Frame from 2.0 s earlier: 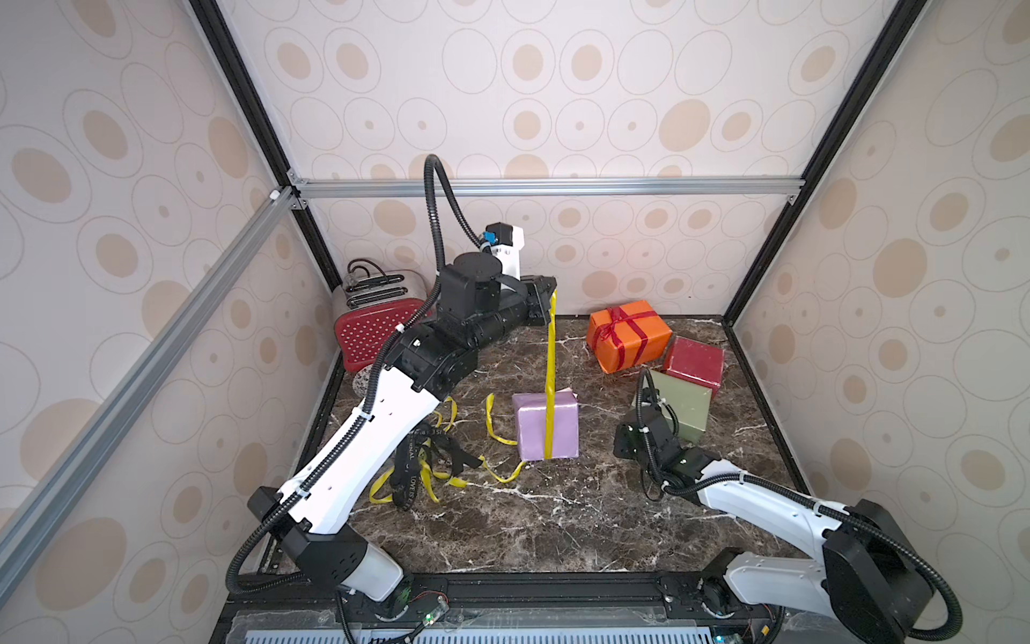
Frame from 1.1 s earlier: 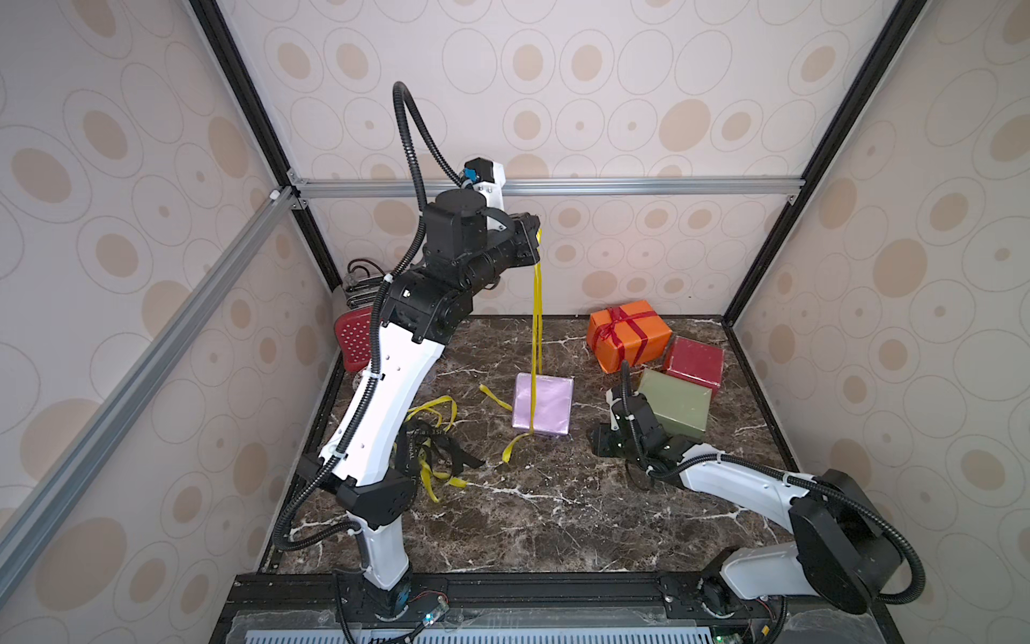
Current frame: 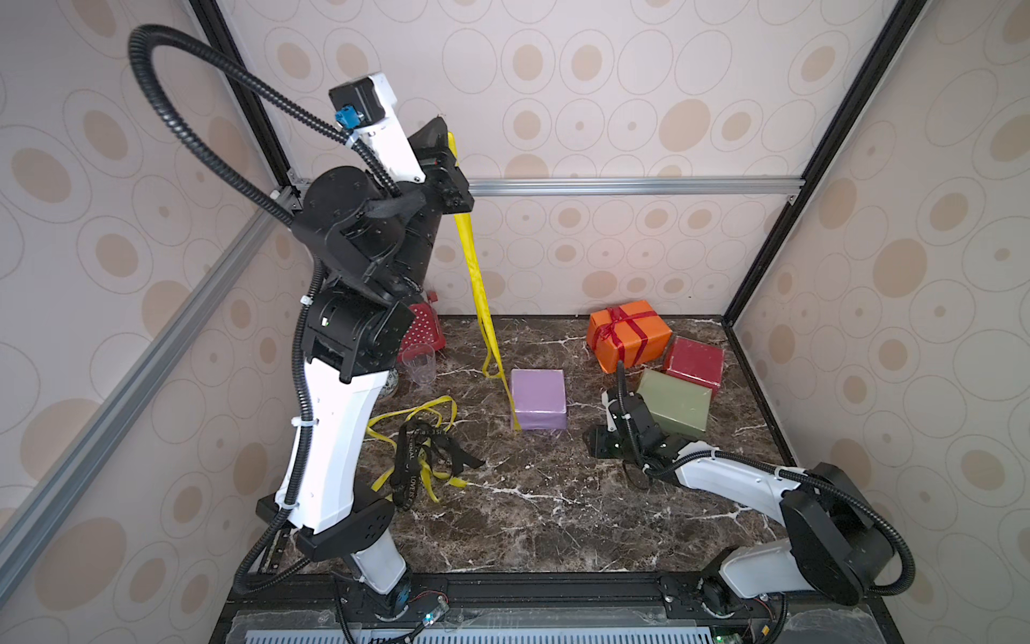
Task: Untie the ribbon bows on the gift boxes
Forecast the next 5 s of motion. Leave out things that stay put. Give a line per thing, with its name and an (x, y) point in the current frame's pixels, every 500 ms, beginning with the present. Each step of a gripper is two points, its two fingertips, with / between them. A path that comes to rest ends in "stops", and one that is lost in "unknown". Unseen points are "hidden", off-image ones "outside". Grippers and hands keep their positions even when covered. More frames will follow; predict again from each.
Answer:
yellow ribbon: (478, 290) (397, 298) (406, 369) (416, 435) (433, 471) (431, 479) stops
purple gift box: (538, 399) (536, 398) (536, 398) (536, 398) (536, 398) (536, 398) (536, 398) (536, 382) (532, 365) stops
robot's left gripper: (443, 125)/(443, 125) (329, 101)/(329, 101) (343, 157)/(343, 157) (399, 303)/(399, 303) (414, 406)/(414, 406) (407, 436)/(421, 436) (407, 437)/(453, 436) (417, 435)/(462, 435) (423, 437)/(467, 437) stops
robot's right gripper: (584, 435)/(600, 435) (584, 435)/(600, 435) (584, 435)/(600, 435) (584, 435)/(600, 435) (597, 434)/(614, 435) (544, 436)/(560, 434) (515, 441)/(530, 441) (534, 408)/(549, 410) (509, 378)/(526, 381) (555, 318)/(583, 323) (607, 329)/(630, 336)

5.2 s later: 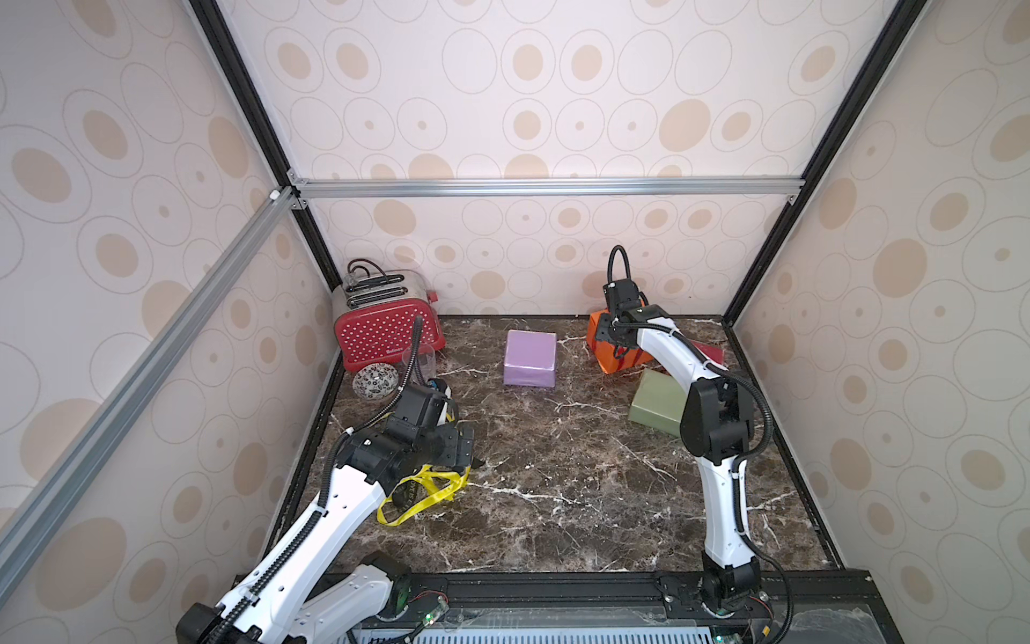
orange gift box: (628, 336) (624, 336) (621, 335) (614, 353) (572, 388) (544, 422) (552, 433) (560, 439) stops
red ribbon: (621, 328) (619, 328) (616, 328) (610, 347) (569, 383) (541, 417) (548, 431) (555, 438) stops
robot's left gripper: (429, 440)/(473, 440) (434, 442)/(476, 442) (436, 442)/(478, 443) (436, 441)/(478, 442) (435, 440)/(477, 441) (435, 440)/(478, 440) (440, 441)/(482, 443) (448, 447)/(489, 449) (501, 454)/(541, 469) (526, 441)/(552, 441) (523, 441)/(544, 442)
robot's right gripper: (602, 331)/(623, 336) (612, 319)/(628, 324) (612, 321)/(615, 322) (613, 344)/(613, 344) (573, 387)/(573, 387) (545, 423)/(545, 423) (556, 440)/(559, 440) (573, 441)/(585, 442) (580, 457)/(595, 458) (581, 457)/(597, 457) (570, 453)/(585, 450)

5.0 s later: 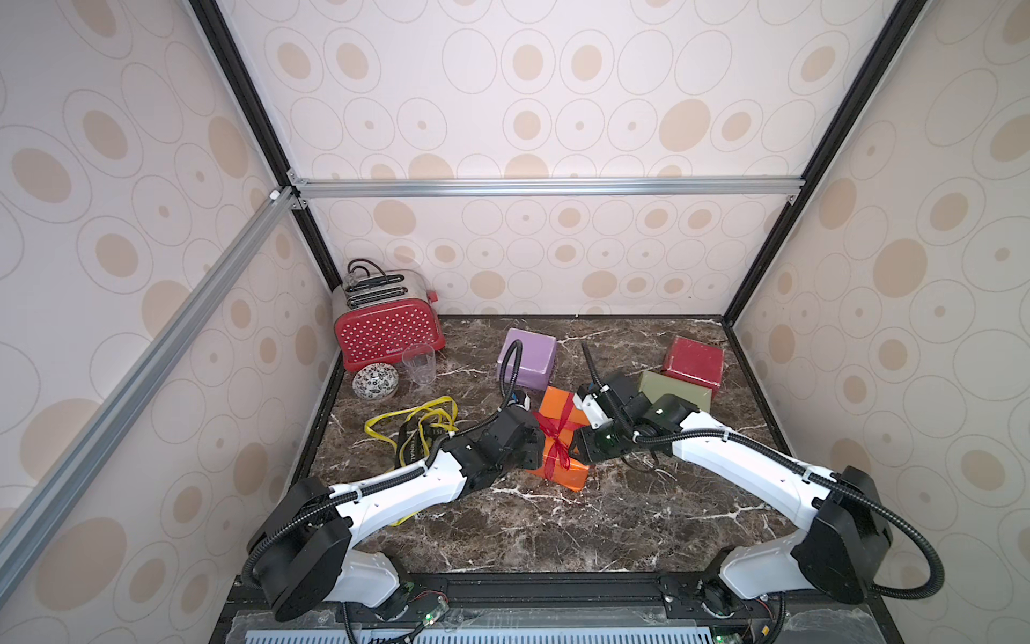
red ribbon: (557, 440) (557, 442) (558, 444) (561, 442) (562, 440) (564, 437) (574, 430) (581, 429) (586, 431) (583, 432) (584, 439)
robot's left gripper: (523, 441)/(544, 442) (528, 439)/(549, 439) (530, 439)/(547, 439) (530, 435)/(545, 435) (531, 431)/(546, 431) (532, 427)/(547, 427) (533, 427)/(547, 427) (534, 426)/(548, 426) (534, 425)/(548, 426) (511, 434)/(540, 436) (501, 429)/(541, 431)
robot's right gripper: (570, 453)/(585, 450) (571, 454)/(582, 451) (575, 455)/(575, 455) (574, 447)/(574, 447) (589, 430)/(589, 430) (609, 416)/(609, 416) (643, 400)/(643, 400) (676, 392)/(676, 392) (706, 387)/(706, 387) (681, 382)/(681, 382) (668, 402)/(680, 405)

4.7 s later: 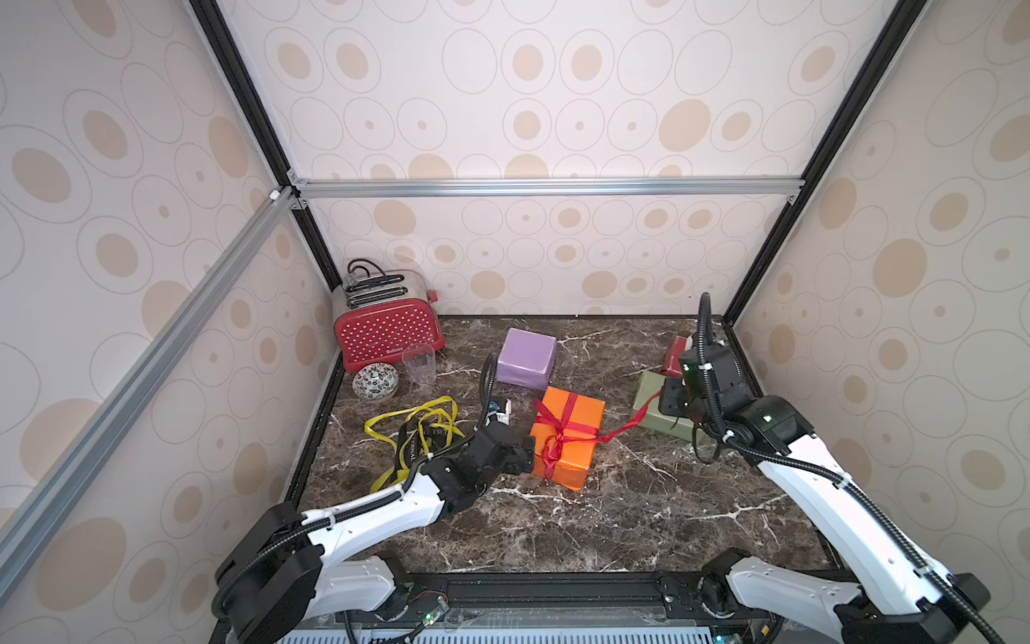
robot's left gripper: (497, 436)/(534, 439) (523, 425)/(563, 430) (537, 430)/(560, 433) (552, 429)/(566, 432) (551, 421)/(551, 421) (542, 407)/(543, 407) (525, 387)/(538, 386) (536, 412)/(555, 413) (539, 412)/(548, 413) (548, 397)/(548, 397) (551, 363)/(551, 363)
robot's right gripper: (674, 385)/(674, 385) (676, 403)/(694, 410) (634, 400)/(650, 407) (617, 405)/(631, 410) (607, 411)/(619, 415) (587, 413)/(599, 415) (581, 414)/(593, 416) (581, 414)/(592, 415) (581, 414)/(592, 415) (579, 411)/(589, 413) (577, 410)/(582, 411)

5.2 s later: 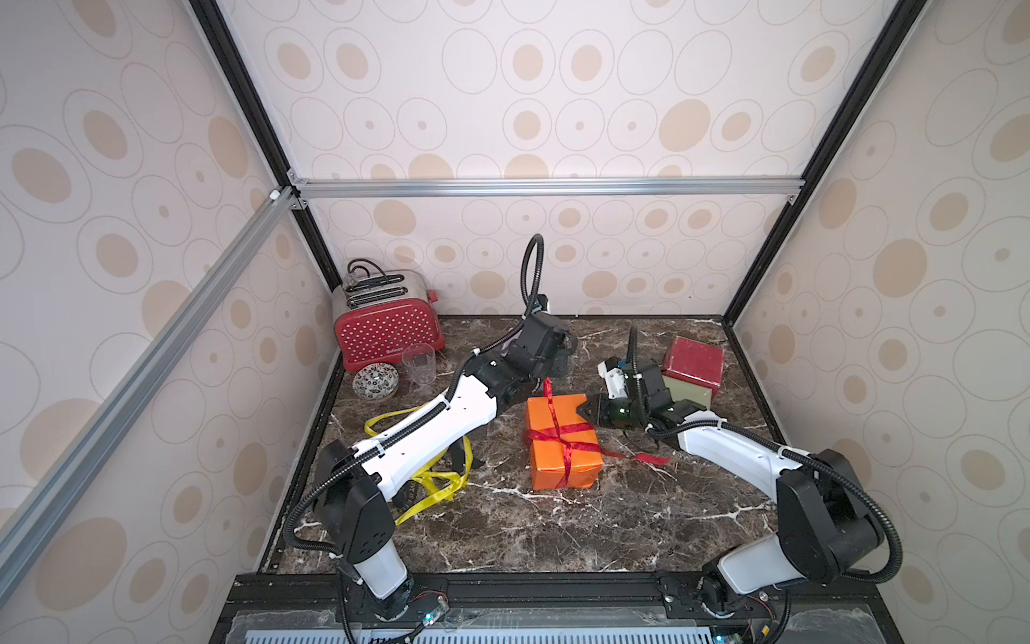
robot's left gripper: (549, 346)/(549, 346) (508, 312)/(510, 311) (485, 336)/(504, 325) (544, 388)/(566, 381) (549, 403)/(567, 397) (556, 400)/(569, 396) (563, 397)/(564, 397) (564, 390)/(564, 390) (555, 393)/(569, 389) (563, 393)/(575, 390) (569, 393)/(569, 393)

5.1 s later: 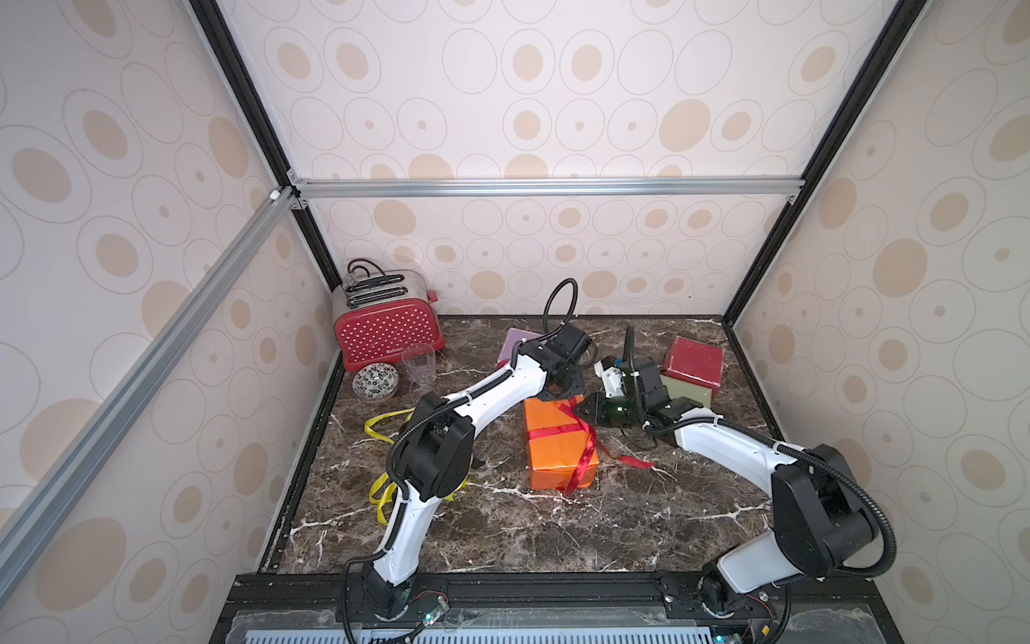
red ribbon: (570, 428) (570, 428) (576, 431) (578, 431) (581, 433) (581, 433) (582, 426) (587, 405) stops
robot's left gripper: (569, 392)/(569, 392) (572, 378)/(572, 378) (552, 381)/(552, 381) (530, 432)/(533, 431) (532, 434)/(540, 434) (554, 448)/(563, 450) (548, 440)/(557, 441) (546, 440)/(554, 440) (545, 439)/(555, 440) (535, 441)/(548, 442) (516, 433)/(533, 435)
robot's right gripper: (574, 410)/(579, 411) (573, 409)/(580, 411) (580, 411)/(590, 413) (564, 392)/(575, 391) (573, 397)/(583, 396) (577, 398)/(577, 398) (580, 378)/(580, 378) (606, 317)/(606, 317) (620, 285)/(626, 287) (635, 332)/(653, 342) (588, 448)/(598, 449)

